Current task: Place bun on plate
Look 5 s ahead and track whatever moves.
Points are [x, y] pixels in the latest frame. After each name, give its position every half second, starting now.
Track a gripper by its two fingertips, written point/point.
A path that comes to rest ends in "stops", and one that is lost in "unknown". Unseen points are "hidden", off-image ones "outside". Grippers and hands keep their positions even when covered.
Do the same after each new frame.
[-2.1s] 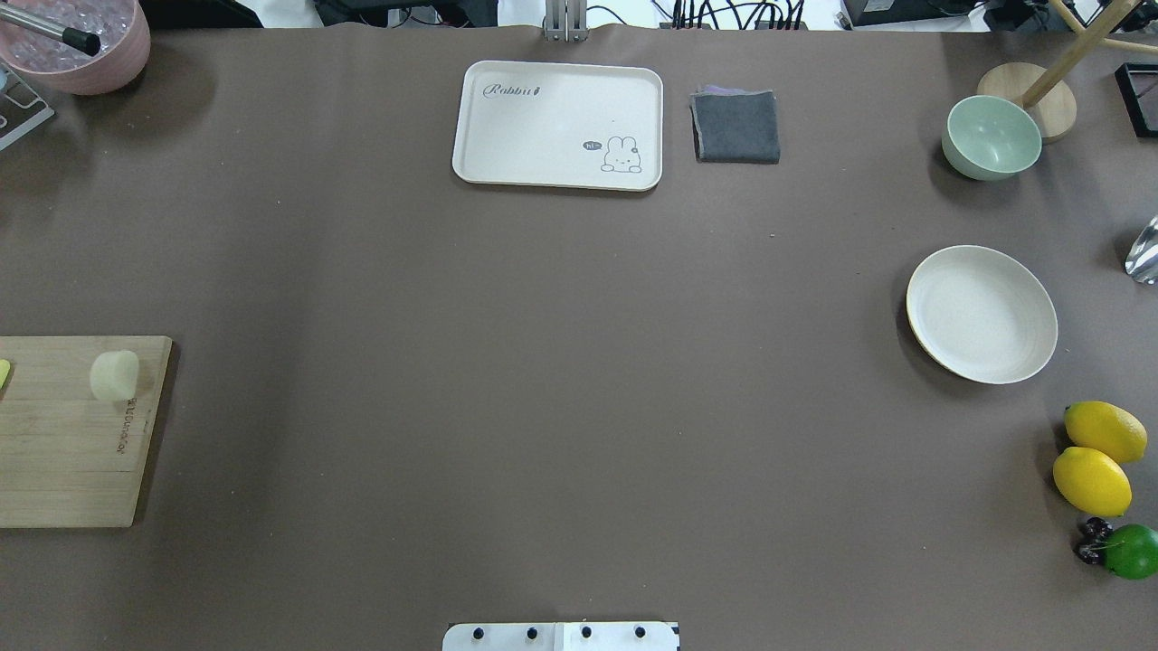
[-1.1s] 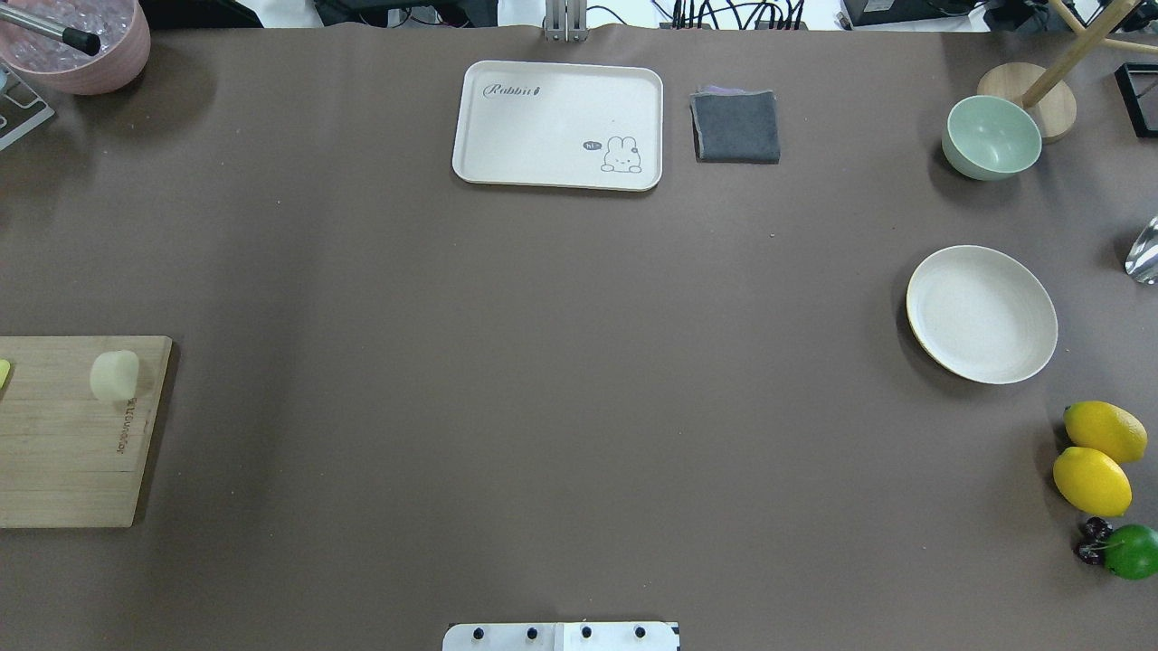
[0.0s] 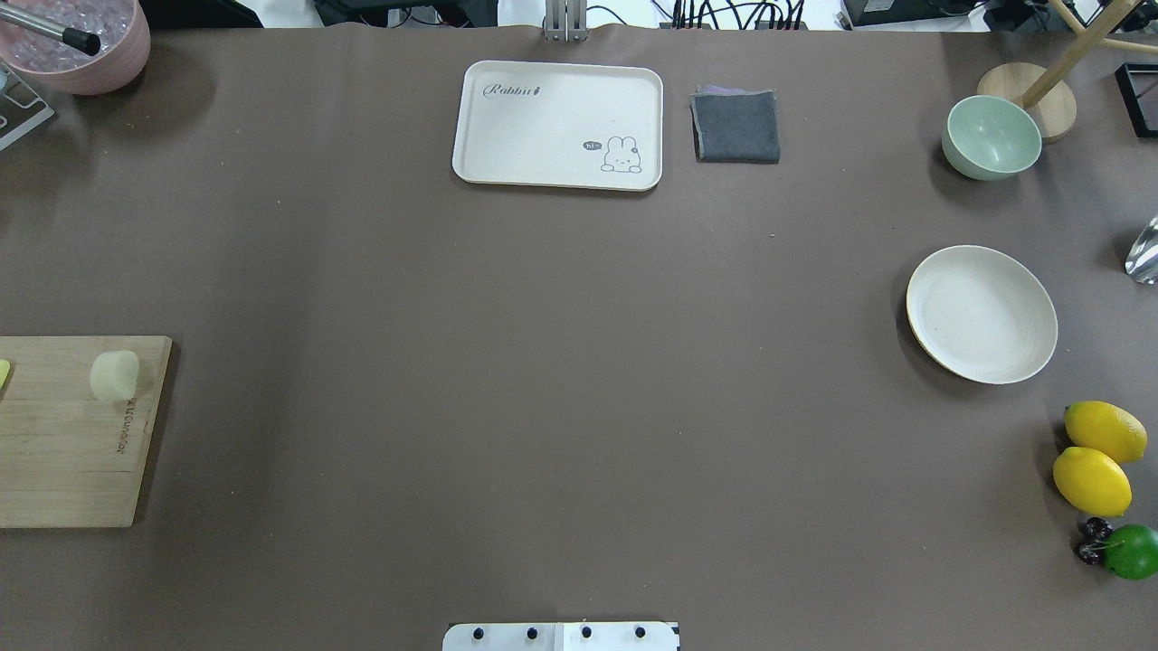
robot's right gripper: outside outside outside outside outside [1156, 213]/outside [1072, 207]/[1135, 200] [1041, 245]/[1097, 240] [1030, 291]/[1084, 285] [1022, 320]/[1074, 310] [1033, 328]/[1058, 323]

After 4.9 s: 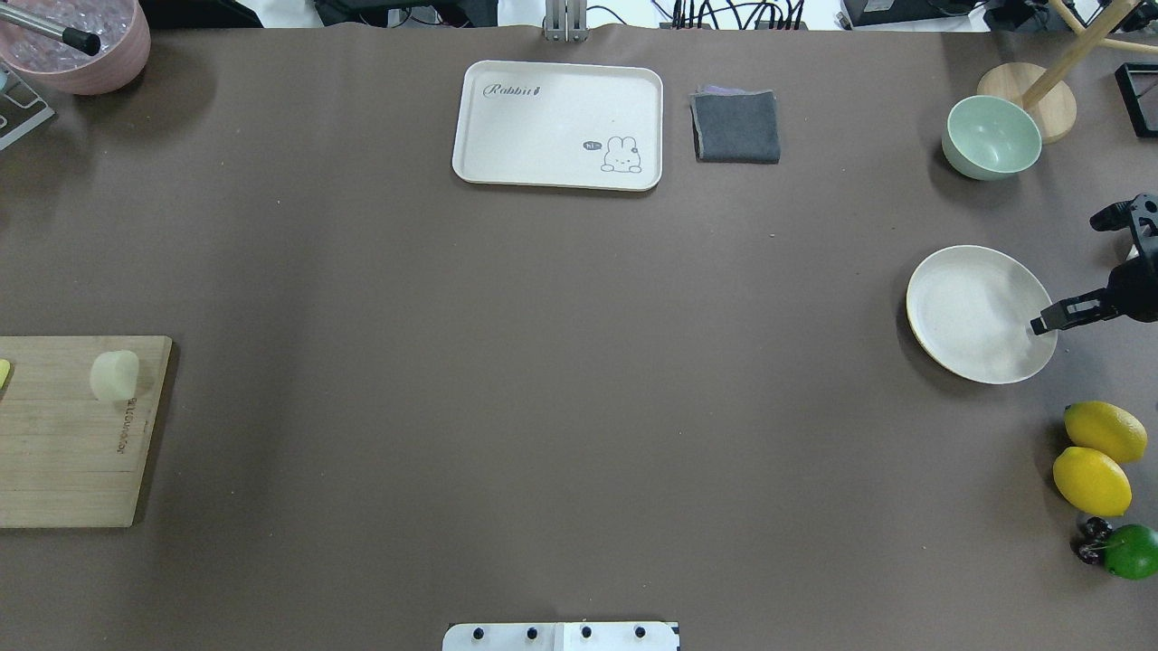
round white plate: [982, 315] [992, 333] [1005, 288] [862, 237] [651, 269] [572, 321] [554, 349] [552, 359] stops
robot's left gripper: outside outside outside outside outside outside outside outside/[59, 261] [44, 309]/[111, 307] [55, 356]/[122, 356] [70, 373]/[127, 375]
robot's right gripper: [1031, 328]/[1062, 322] [1045, 322]/[1050, 321] [1075, 284]/[1077, 284] [955, 223]/[957, 224] [716, 267]/[719, 267] [639, 321]/[642, 321] [624, 347]/[627, 347] [614, 345]/[635, 347] [629, 279]/[691, 293] [672, 220]/[734, 239] [696, 193]/[759, 214]

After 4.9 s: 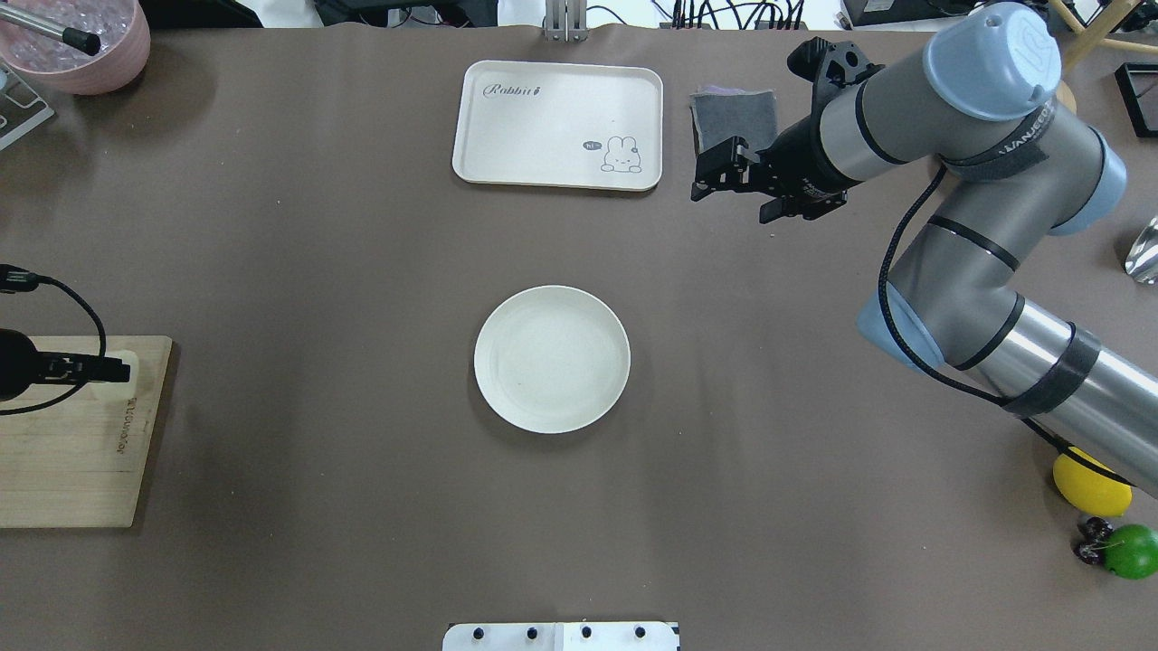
pale steamed bun: [116, 376] [116, 376] [116, 373] [139, 346] [189, 297] [401, 301] [479, 313] [518, 324] [556, 336] stops
robot's left gripper: [67, 372]/[125, 374] [87, 371]/[140, 373] [109, 370]/[127, 370] [128, 353]/[138, 353] [223, 267]/[236, 267] [405, 282]/[419, 279] [527, 321]/[540, 318] [553, 336]/[571, 333] [544, 350]/[586, 343] [412, 261]/[487, 258] [73, 91]/[160, 106]
robot's right gripper: [694, 194]/[757, 215] [703, 192]/[765, 213] [706, 193]/[768, 214] [710, 191]/[772, 212] [718, 195]/[779, 216] [735, 201]/[797, 222] [806, 194]/[869, 210] [854, 188]/[920, 201] [897, 179]/[965, 190] [1044, 211]/[1112, 212] outside

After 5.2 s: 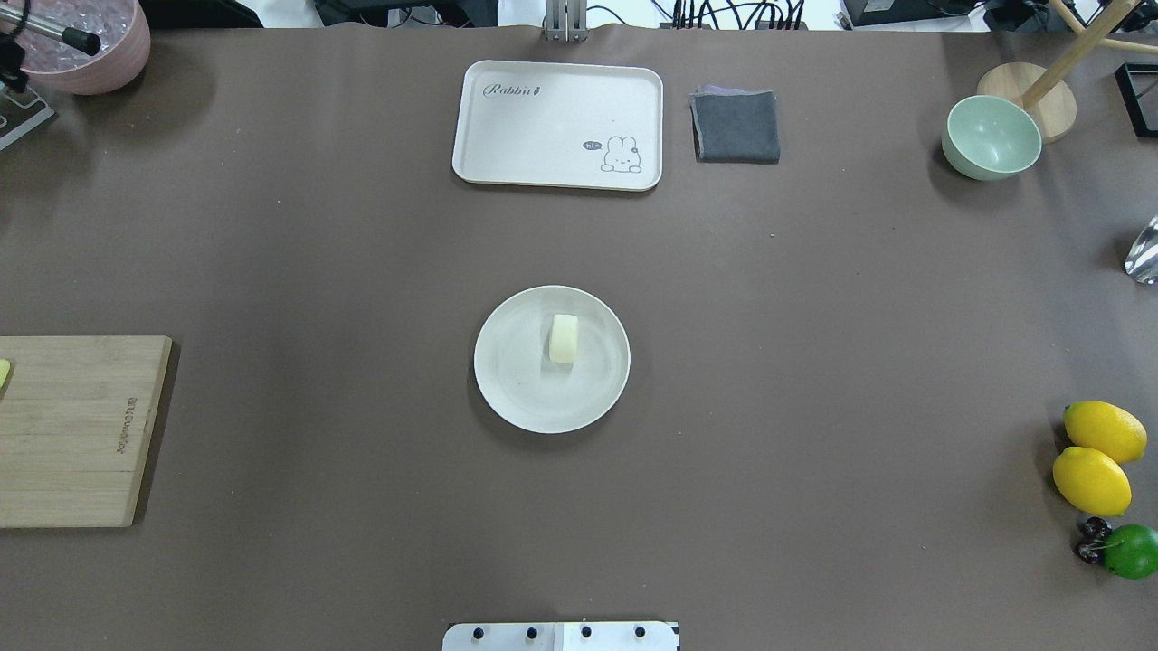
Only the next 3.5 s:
robot's left gripper: outside/[32, 87] outside outside outside outside outside outside outside

